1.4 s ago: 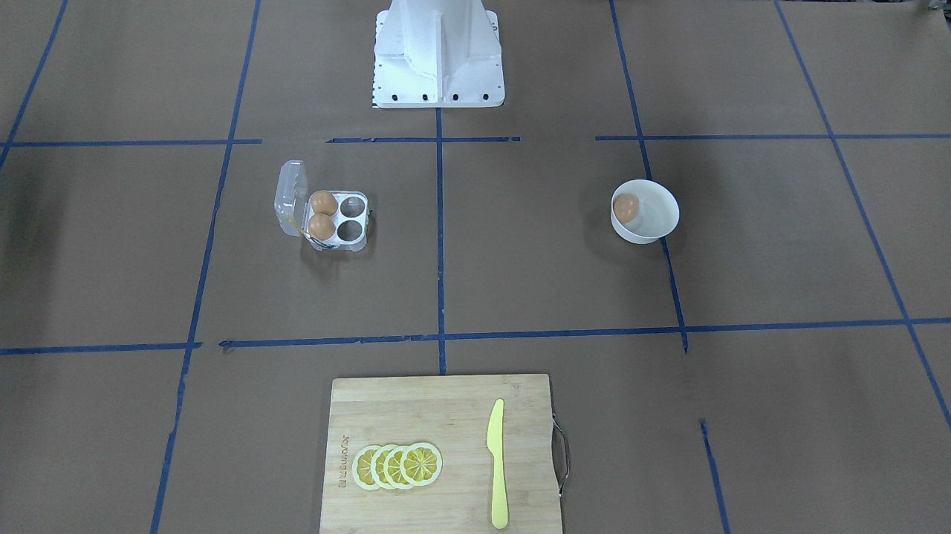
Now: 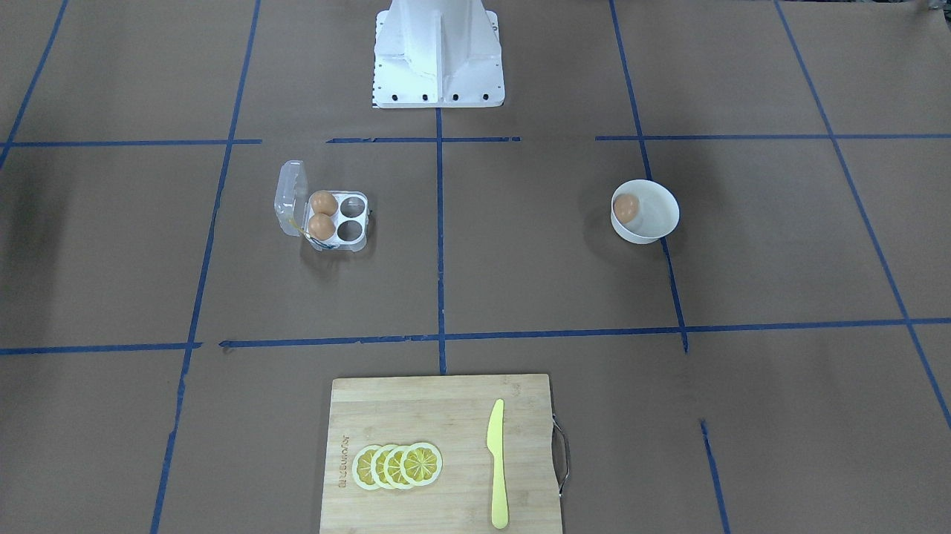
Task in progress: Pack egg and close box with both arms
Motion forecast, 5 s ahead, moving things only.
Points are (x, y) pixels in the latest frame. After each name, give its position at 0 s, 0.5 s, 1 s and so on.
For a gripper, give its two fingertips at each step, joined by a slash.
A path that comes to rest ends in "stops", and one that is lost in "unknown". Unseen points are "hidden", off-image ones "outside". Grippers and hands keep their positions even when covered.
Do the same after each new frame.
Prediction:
robot's left gripper: outside (854, 233)/(806, 207) (721, 217)/(682, 187) (675, 218)/(640, 195) (659, 216)/(625, 197) (659, 219)/(626, 204) (660, 223)/(627, 210) (656, 221)/(622, 207) (653, 220)/(621, 207) stops

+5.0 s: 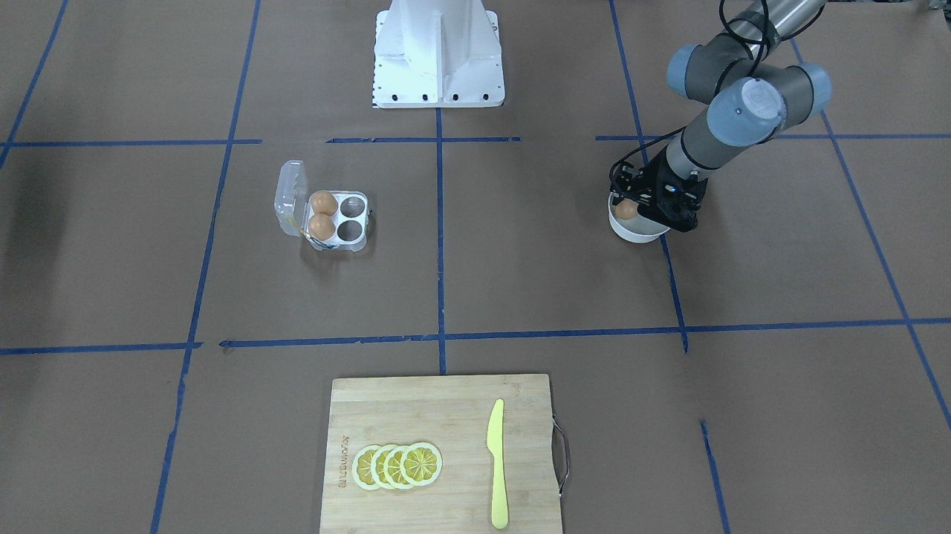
brown egg: (626, 209) (628, 209) (631, 208) (630, 209) (621, 214) (570, 214) (451, 208) (382, 209) (368, 217) (355, 226) (348, 230)
robot's left gripper: (647, 217)/(616, 204) (647, 220)/(618, 208) (643, 218)/(621, 210) (643, 217)/(621, 208) (652, 218)/(627, 211) (591, 226)/(565, 221) (453, 215)/(428, 213) (373, 211)/(347, 212) (355, 213)/(330, 215) stops

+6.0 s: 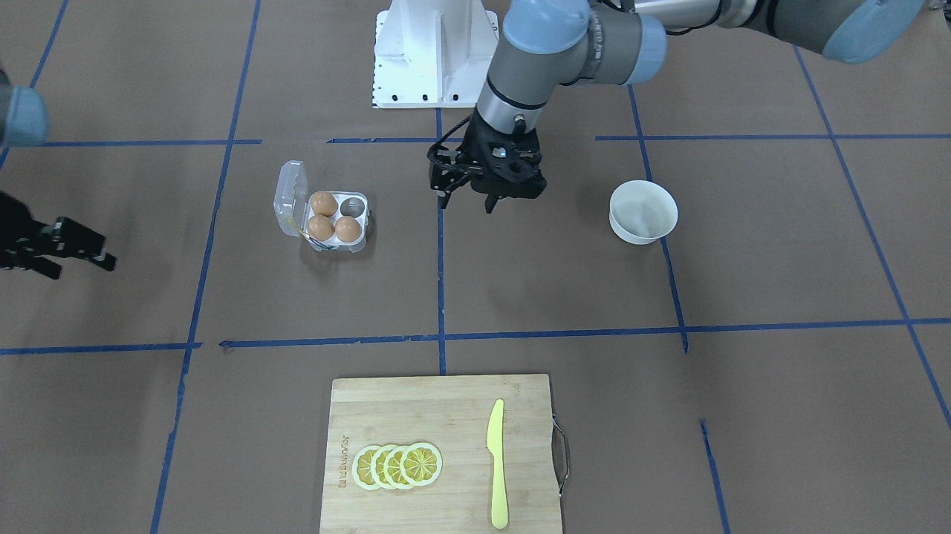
robot's left gripper: (484, 212)/(442, 208) (590, 249)/(546, 241) (669, 268)/(621, 258) (776, 261)/(725, 248) (917, 257)/(866, 238) outside outside outside outside outside outside
robot's right gripper: (101, 267)/(47, 275) (303, 221)/(255, 226) (404, 203)/(352, 204) (307, 200)/(253, 200) (102, 223)/(40, 229) outside outside outside outside stops

